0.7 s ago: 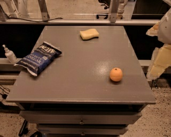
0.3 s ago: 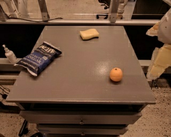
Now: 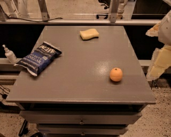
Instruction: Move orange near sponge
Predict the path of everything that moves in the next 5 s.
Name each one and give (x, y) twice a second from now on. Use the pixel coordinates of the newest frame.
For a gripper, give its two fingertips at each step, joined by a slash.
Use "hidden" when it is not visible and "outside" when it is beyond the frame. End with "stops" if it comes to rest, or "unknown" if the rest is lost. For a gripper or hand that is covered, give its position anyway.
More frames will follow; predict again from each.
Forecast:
orange: (116, 75) (116, 75) (116, 75) (116, 75) (116, 75) (116, 74) (117, 70) (115, 65) (114, 59) (111, 52) (106, 43)
robot gripper: (148, 80)/(146, 34) (139, 89)/(139, 47) (131, 92)/(133, 53) (122, 92)/(128, 56) (114, 92)/(122, 59) (110, 85)/(117, 64) (110, 77)/(113, 66) (109, 71)/(112, 60) (107, 65)/(111, 55) (105, 58)/(108, 48) (100, 48)/(103, 40)

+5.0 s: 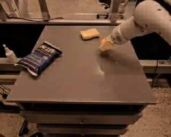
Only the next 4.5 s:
orange: (106, 43) (102, 40) (99, 37) (96, 35) stops
robot gripper: (100, 48)/(103, 40) (96, 45)/(100, 37) (93, 41)/(97, 34) (91, 38)/(95, 32) (91, 38)/(94, 31) (91, 38)/(94, 31) (90, 39)/(95, 30) (89, 41)/(96, 29) (94, 42)/(104, 26) (104, 43)/(115, 22)

